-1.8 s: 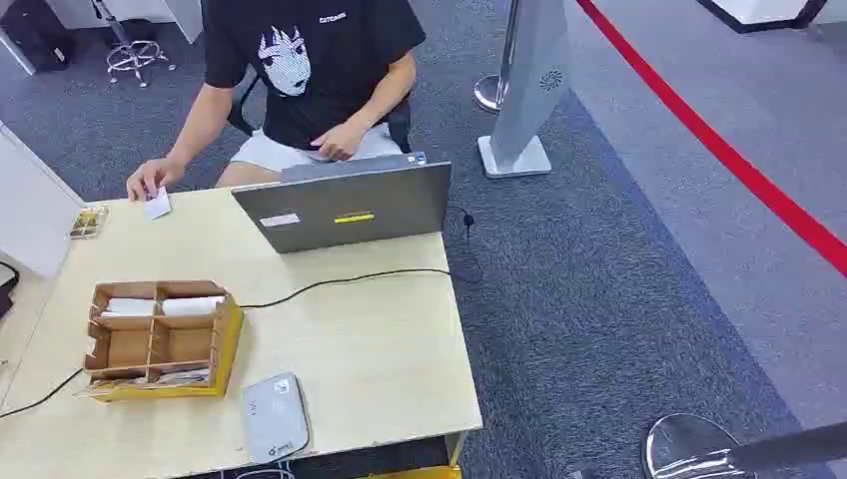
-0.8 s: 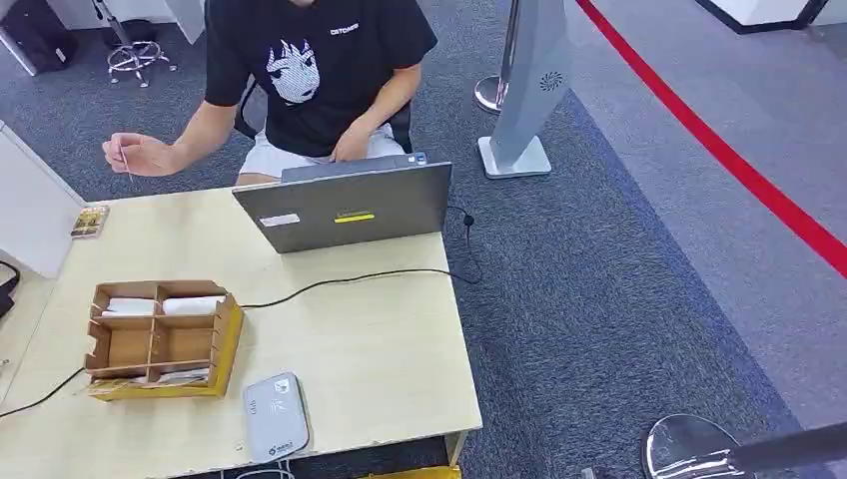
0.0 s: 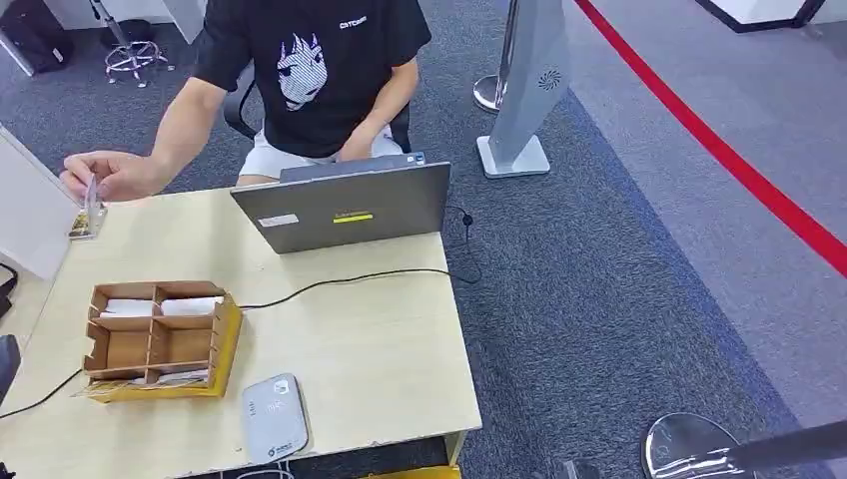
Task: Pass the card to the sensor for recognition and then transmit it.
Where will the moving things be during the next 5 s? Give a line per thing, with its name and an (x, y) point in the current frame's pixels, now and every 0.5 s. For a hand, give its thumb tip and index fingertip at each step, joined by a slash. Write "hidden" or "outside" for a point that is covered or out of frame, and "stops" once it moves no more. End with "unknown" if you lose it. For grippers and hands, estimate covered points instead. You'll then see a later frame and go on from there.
white ID card: (91, 202) (109, 243) (118, 222) (108, 218) (173, 303) (254, 398) (258, 417) (244, 425) (230, 434) (228, 416) (138, 309)
left robot hand: (11, 339)/(0, 298) (115, 274)/(19, 242) (125, 233)/(91, 215) (116, 221)/(105, 207) (181, 304)/(172, 289) (255, 404)/(247, 388) (261, 422)/(253, 405) (246, 431)/(238, 413) (232, 439)/(224, 422) (230, 421)/(222, 405) (141, 313)/(132, 299)
human hand on the left: (98, 192)/(87, 180) (112, 247)/(102, 247) (139, 225)/(137, 214) (184, 182)/(178, 177) (217, 160)/(209, 167) (228, 161)/(221, 173) (233, 157)/(229, 169) (237, 157)/(233, 169) (240, 157)/(236, 169) (241, 159)/(237, 170) (224, 127)/(220, 137)
human hand on the right: (337, 157)/(343, 168) (339, 157)/(344, 168) (336, 157)/(341, 167) (323, 141)/(329, 152) outside outside outside outside outside outside outside

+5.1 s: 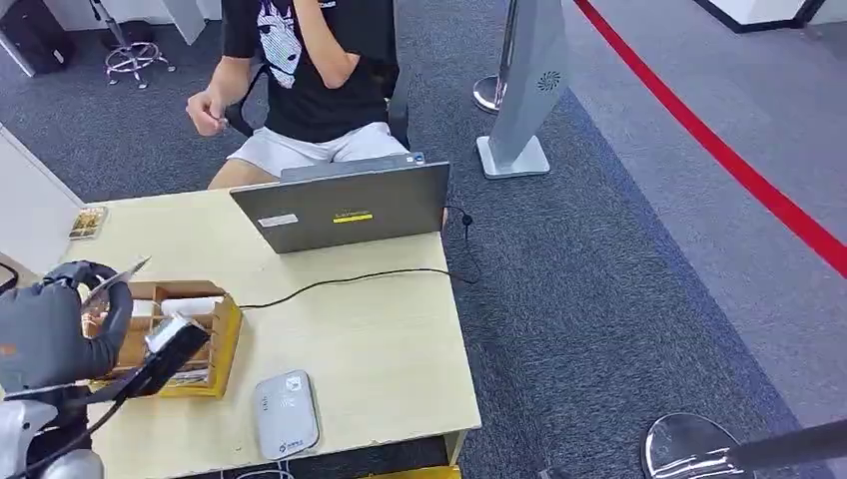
white ID card: (115, 283) (135, 262) (155, 240) (170, 217) (177, 208) stops
yellow printed card: (175, 377) (175, 377) (175, 377) (175, 377) (175, 377) (175, 377) (175, 377) (171, 376) (150, 365) (108, 318) (87, 265)
left robot hand: (119, 287)/(110, 274) (114, 287)/(109, 256) (109, 287)/(107, 238) (159, 342)/(129, 261) (159, 419)/(153, 325) (152, 441)/(166, 353) (168, 429)/(177, 349) (159, 406)/(163, 359) (127, 370)/(132, 354) (86, 315)/(94, 297) (65, 266)/(68, 247)
human hand on the left: (220, 119)/(216, 128) (194, 173)/(187, 179) (168, 227)/(158, 229) (187, 209)/(156, 218) (145, 201)/(108, 211) (138, 202)/(112, 215) (155, 201)/(139, 216) (155, 201)/(143, 217) (154, 202)/(146, 218) (129, 220)/(114, 230) (89, 245)/(66, 248)
human hand on the right: outside outside (318, 1)/(299, 0) (338, 1)/(307, 0) (359, 1)/(324, 0) (344, 1)/(306, 0) (327, 1)/(290, 0) (320, 2)/(286, 0) (317, 3)/(283, 0) (314, 13)/(278, 4) (315, 45)/(281, 34)

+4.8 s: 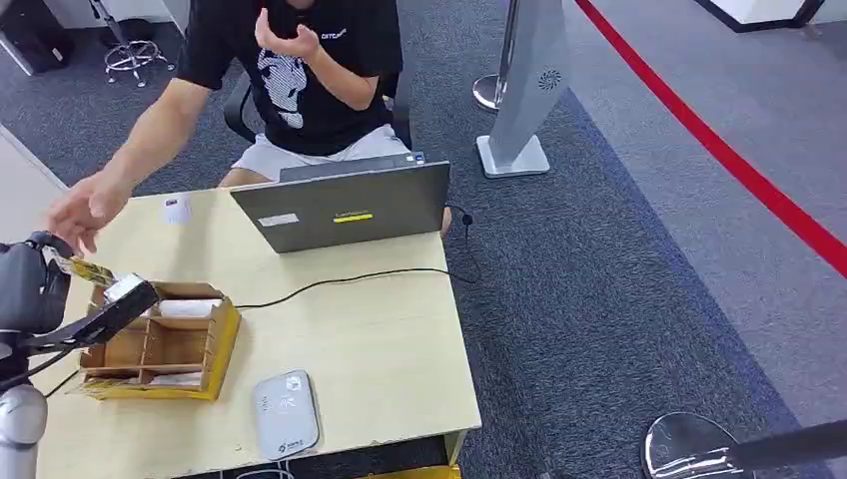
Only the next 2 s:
yellow printed card: (87, 270) (86, 257) (89, 238) (105, 202) (90, 218)
left robot hand: (61, 269)/(68, 251) (70, 262)/(68, 241) (63, 279)/(54, 255) (4, 369)/(0, 344) outside
human hand on the left: (93, 246)/(68, 249) (85, 243)/(63, 246) (85, 231)/(69, 234) (111, 195)/(102, 200) (107, 213)/(90, 212)
human hand on the right: (302, 28)/(263, 11) (334, 71)/(308, 69) (366, 113)/(354, 122) (385, 146)/(391, 154) (375, 157)/(383, 165)

